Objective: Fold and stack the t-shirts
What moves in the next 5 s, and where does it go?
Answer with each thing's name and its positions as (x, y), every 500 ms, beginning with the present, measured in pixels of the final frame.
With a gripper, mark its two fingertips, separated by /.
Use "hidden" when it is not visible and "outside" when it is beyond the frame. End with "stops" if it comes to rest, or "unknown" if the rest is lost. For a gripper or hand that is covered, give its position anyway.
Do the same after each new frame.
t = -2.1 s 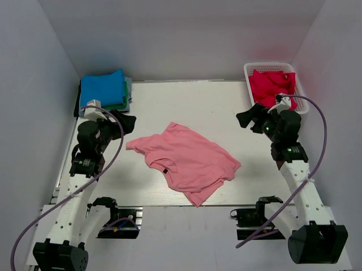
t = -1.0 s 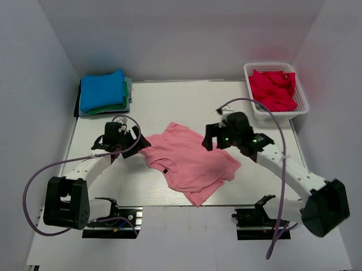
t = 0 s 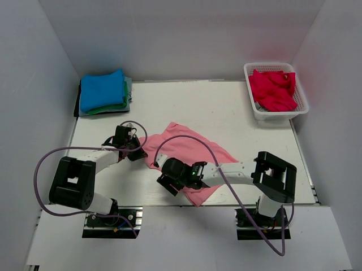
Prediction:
pink t-shirt: (188, 160) (188, 160) (188, 159) (181, 154) (179, 130) (175, 111) (173, 117) (168, 130) (176, 144) (179, 137) (180, 135)
robot's left gripper: (147, 155)/(147, 155) (146, 157)/(146, 157) (146, 153)/(146, 153) (150, 121)/(150, 121) (151, 74)/(151, 74) (130, 47)/(130, 47) (113, 62)/(113, 62) (126, 58)/(126, 58) (151, 78)/(151, 78) (162, 81)/(162, 81) (156, 84)/(170, 82)
robot's right gripper: (169, 188)/(178, 175) (168, 188)/(174, 179) (173, 180)/(173, 180) (189, 138)/(189, 138) (206, 95)/(206, 95) (220, 69)/(220, 69) (237, 89)/(237, 89) (209, 53)/(209, 53) (197, 73)/(197, 73) (201, 77)/(201, 77) (203, 91)/(218, 85)

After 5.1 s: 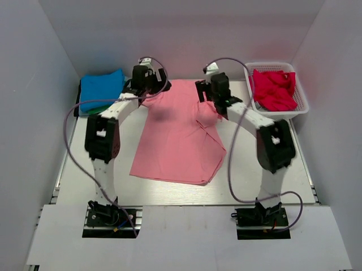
pink t-shirt: (180, 134) (180, 135) (182, 139) (185, 141) (187, 139) (187, 137) (188, 130) (188, 125) stops
robot's left gripper: (157, 88)/(171, 85) (157, 157)/(171, 153) (147, 153)/(161, 145) (157, 111)/(172, 106) (142, 111)/(158, 106) (145, 126)/(161, 122) (138, 121)/(152, 115) (136, 121)/(151, 115) (120, 167)/(135, 156) (123, 161)/(136, 149) (129, 149)/(133, 145)
robot's right gripper: (201, 93)/(217, 87) (189, 131)/(203, 127) (191, 160)/(205, 156) (171, 198)/(179, 184) (190, 153)/(207, 147) (212, 147)/(229, 148) (221, 124)/(236, 129) (217, 118)/(233, 119) (211, 151)/(226, 150) (205, 169)/(221, 165) (215, 163)/(215, 163)

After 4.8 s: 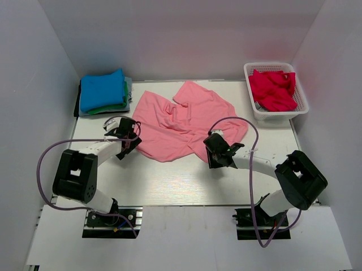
pink t-shirt: (188, 125) (188, 125) (185, 125) (184, 124) (183, 132) (183, 133) (183, 133) (183, 133) (183, 133) (183, 131) (183, 129)
robot's left gripper: (124, 154)/(136, 144) (133, 147)/(133, 147) (131, 133)/(131, 133) (123, 133)/(123, 133) (121, 154)/(135, 142) (123, 171)/(137, 159) (123, 180)/(135, 169) (127, 168)/(129, 166) (132, 161)/(132, 161) (130, 146)/(130, 146) (123, 151)/(123, 151)
robot's right gripper: (211, 164)/(217, 163) (216, 162)/(216, 162) (225, 145)/(225, 145) (245, 137)/(245, 137) (243, 149)/(243, 149) (242, 150)/(242, 150) (241, 148)/(241, 148) (241, 147)/(241, 147) (240, 147)/(240, 147) (243, 144)/(243, 144) (250, 139)/(250, 139)

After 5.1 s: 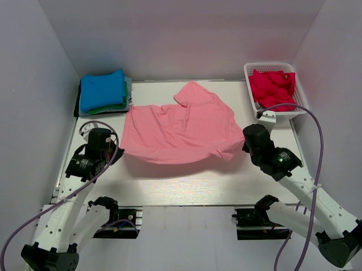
pink t-shirt: (183, 129) (183, 129) (184, 123) (193, 107) (208, 100) (204, 137) (197, 161) (188, 159) (188, 153) (188, 154) (188, 159)
robot's left gripper: (122, 150)/(122, 150) (117, 146)/(117, 146) (124, 141)/(124, 141) (108, 77)/(108, 77) (70, 57)/(70, 57) (40, 81)/(40, 81) (97, 87)/(97, 87) (125, 110)/(125, 110) (128, 107)/(128, 107) (124, 107)/(124, 107) (120, 122)/(120, 122)
robot's right gripper: (250, 139)/(250, 139) (252, 138)/(252, 138) (246, 130)/(246, 130) (266, 70)/(266, 70) (327, 39)/(327, 39) outside (270, 64)/(270, 64) (236, 95)/(236, 95) (234, 96)/(234, 96) (239, 113)/(239, 113) (242, 139)/(242, 139)

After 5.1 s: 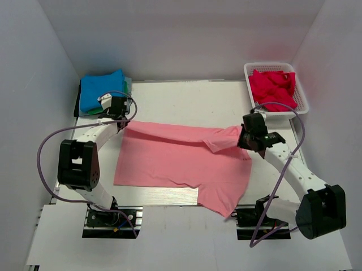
pink t-shirt: (188, 160) (188, 161) (188, 161) (188, 161) (188, 161) (188, 161) (188, 161) (188, 161) (188, 157) (190, 149) (191, 142)
robot's left gripper: (119, 125)/(119, 125) (108, 139)/(123, 129) (127, 133)/(141, 124) (122, 136)/(137, 127) (111, 133)/(127, 122) (113, 136)/(128, 125) (114, 138)/(129, 127) (121, 132)/(136, 122) (132, 132)/(145, 123) (133, 120)/(146, 111) (125, 119)/(140, 110)
robot's right gripper: (241, 143)/(241, 143) (230, 151)/(248, 155) (201, 155)/(216, 151) (202, 156)/(217, 153) (210, 152)/(211, 152) (208, 151)/(208, 151) (199, 160)/(213, 158) (205, 144)/(222, 142) (220, 137)/(236, 140) (222, 114)/(236, 117) (222, 114)/(237, 115)

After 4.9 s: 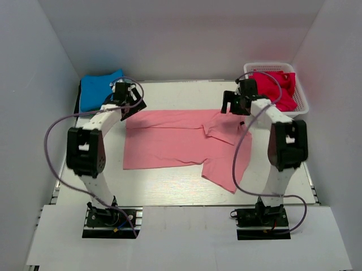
pink t-shirt: (191, 142) (191, 142) (191, 142) (191, 142) (191, 143) (191, 143) (190, 141) (189, 138) (188, 136) (187, 132) (187, 130)
robot's left gripper: (129, 115)/(143, 107) (117, 167)/(129, 153) (120, 172)/(129, 163) (126, 165)/(126, 165) (125, 168)/(125, 168) (126, 168)/(126, 168) (126, 166)/(126, 166) (127, 154)/(127, 154) (128, 148)/(128, 148) (125, 139)/(125, 139) (123, 137)/(123, 137)
robot's right gripper: (222, 112)/(237, 113) (226, 140)/(242, 144) (230, 146)/(246, 151) (233, 155)/(250, 160) (226, 186)/(243, 191) (229, 187)/(230, 187) (229, 174)/(229, 174) (227, 152)/(227, 152) (231, 144)/(231, 144) (235, 127)/(235, 127) (238, 119)/(238, 119)

